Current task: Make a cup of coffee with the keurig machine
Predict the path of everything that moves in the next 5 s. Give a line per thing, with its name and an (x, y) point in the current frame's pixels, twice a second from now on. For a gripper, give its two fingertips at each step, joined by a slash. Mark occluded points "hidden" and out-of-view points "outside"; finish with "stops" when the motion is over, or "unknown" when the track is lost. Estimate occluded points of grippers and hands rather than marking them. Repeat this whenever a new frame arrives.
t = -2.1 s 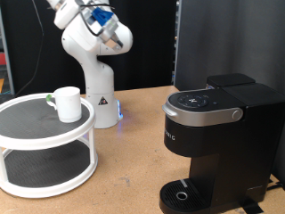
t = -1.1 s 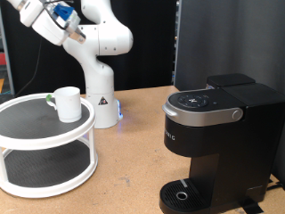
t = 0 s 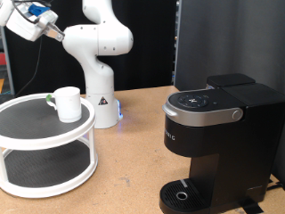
white robot gripper: (61, 39)/(64, 36) (55, 37)/(59, 33) (50, 36)/(55, 33) (50, 43)/(54, 40) (49, 59)/(54, 55) (47, 72)/(54, 67) (46, 82)/(57, 76) (45, 93)/(59, 84) (48, 100)/(61, 90) (52, 104)/(62, 95) (54, 104)/(60, 98)

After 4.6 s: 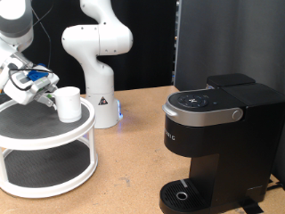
white mug with green-marked handle: (67, 104) (68, 104) (69, 96) (70, 85) (74, 82) (91, 93) (103, 98) (115, 106) (121, 111) (126, 121) (133, 138)
white robot gripper: (53, 105)/(63, 95) (55, 103)/(59, 99) (55, 95)/(58, 92) (55, 85)/(58, 82) (59, 82)/(63, 79) (75, 91)/(78, 88) (87, 95)/(90, 92) (99, 102)/(102, 99) (105, 107)/(108, 104) (110, 117)/(113, 114) (117, 134)/(120, 131)

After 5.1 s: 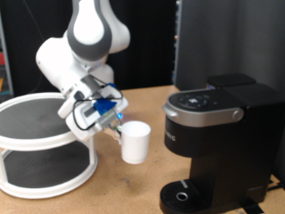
white mug with green-marked handle: (134, 142) (136, 152) (138, 161) (153, 166) (168, 170) (173, 173) (177, 175) (180, 178) (181, 180) stops
white robot gripper: (118, 137)/(122, 134) (121, 147)/(124, 144) (123, 156)/(126, 153) (138, 161)/(141, 158) (153, 166)/(156, 163) (157, 168)/(161, 165) (161, 170)/(165, 167) (161, 173)/(167, 166) (154, 176)/(165, 162) (147, 173)/(161, 155) (140, 160)/(155, 141)

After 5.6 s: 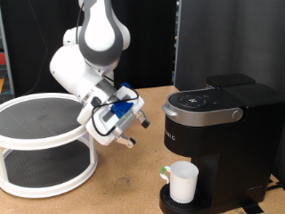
white robot gripper: (133, 144)/(147, 125) (132, 126)/(146, 107) (142, 99)/(154, 82) (148, 66)/(160, 53) (154, 67)/(161, 60) (162, 66)/(161, 63) (169, 61)/(152, 58) (172, 60)/(151, 51) (185, 53)/(163, 43) (195, 47)/(173, 38) (210, 43)/(187, 35)

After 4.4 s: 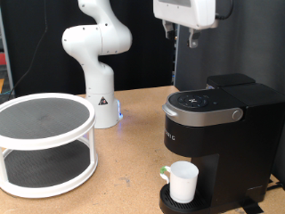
white robot gripper: (192, 47)/(171, 38) (207, 44)/(185, 36) (214, 46)/(191, 38) (212, 64)/(188, 52) (206, 84)/(187, 72) (199, 95)/(191, 91) (198, 94)/(193, 92) (193, 99)/(188, 97) (191, 102)/(186, 100) (188, 103)/(183, 100) (188, 104)/(184, 102)

